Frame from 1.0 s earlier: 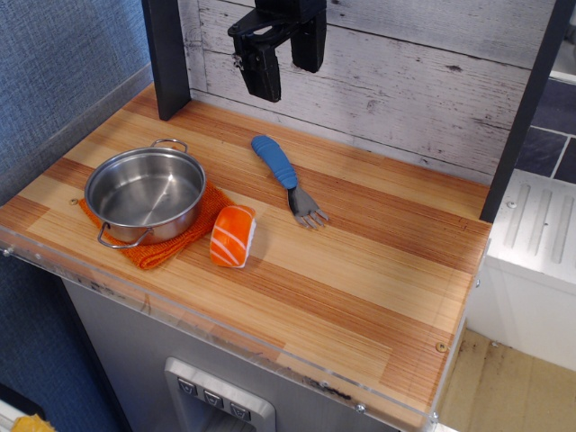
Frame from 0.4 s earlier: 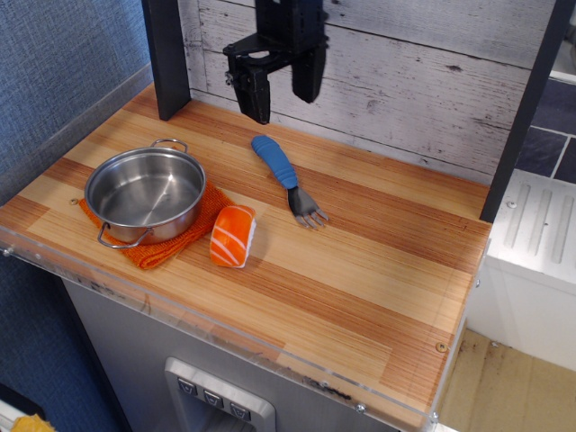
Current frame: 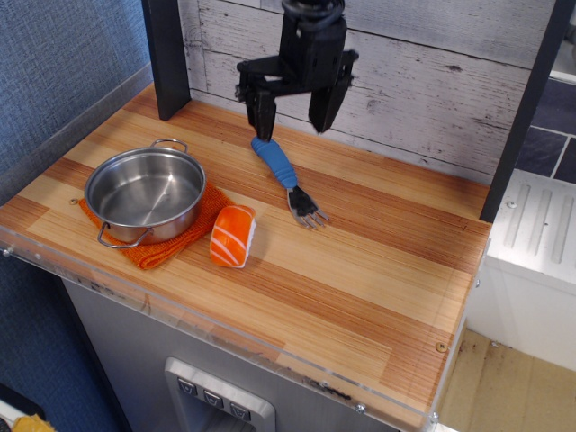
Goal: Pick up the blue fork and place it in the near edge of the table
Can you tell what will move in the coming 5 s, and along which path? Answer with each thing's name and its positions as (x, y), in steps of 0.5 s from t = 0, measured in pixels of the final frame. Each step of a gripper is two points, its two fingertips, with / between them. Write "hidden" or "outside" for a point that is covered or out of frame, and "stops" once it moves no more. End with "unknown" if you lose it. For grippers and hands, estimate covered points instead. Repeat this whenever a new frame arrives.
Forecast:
blue-handled fork: (288, 181) (288, 181) (295, 179) (303, 176) (311, 173) (324, 176) (368, 160) (370, 213) (394, 257) (408, 287) (414, 300)
black robot gripper: (265, 140)/(320, 132) (263, 160)/(317, 149) (270, 166)/(316, 155) (278, 168)/(314, 159) (287, 171)/(312, 163) (302, 174)/(330, 169) (346, 156)/(377, 155) (349, 205)/(386, 209) (377, 243)/(415, 254) (392, 273)/(428, 286) (389, 280)/(436, 299)

